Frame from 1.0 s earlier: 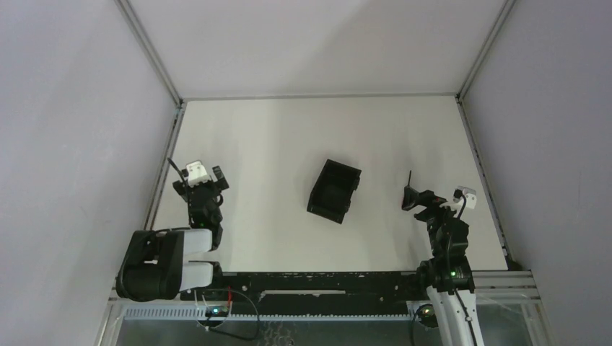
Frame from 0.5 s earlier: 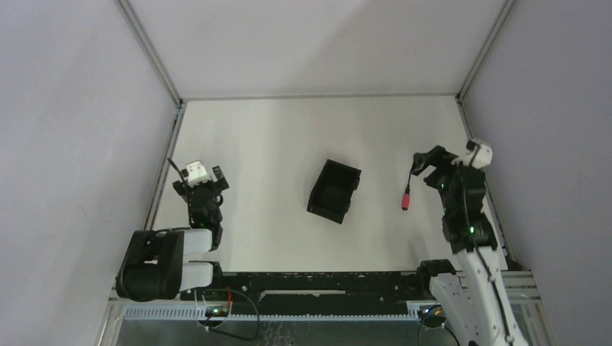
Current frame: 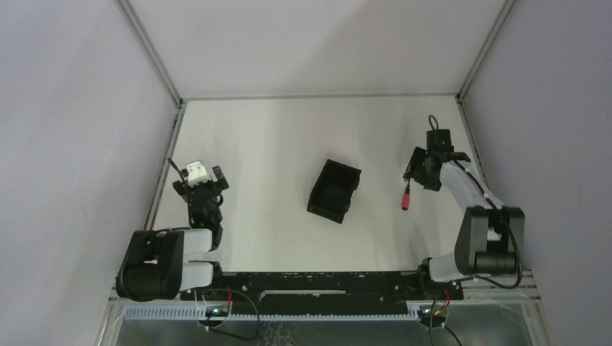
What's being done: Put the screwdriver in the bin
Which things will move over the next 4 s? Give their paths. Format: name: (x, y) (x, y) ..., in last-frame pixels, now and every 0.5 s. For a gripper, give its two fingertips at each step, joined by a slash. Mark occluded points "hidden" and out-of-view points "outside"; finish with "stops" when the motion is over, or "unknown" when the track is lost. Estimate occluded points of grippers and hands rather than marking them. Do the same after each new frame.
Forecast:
red-handled screwdriver: (407, 192) (409, 192) (414, 169) (361, 164) (331, 179) (337, 194) stops
right gripper: (404, 178)/(423, 185) (407, 190)/(412, 191) (411, 166)/(417, 167) (358, 165)/(365, 165) (328, 179)/(335, 179) (333, 191)/(341, 191) (328, 177)/(346, 178) (367, 188)/(383, 192) (398, 196)/(411, 204)

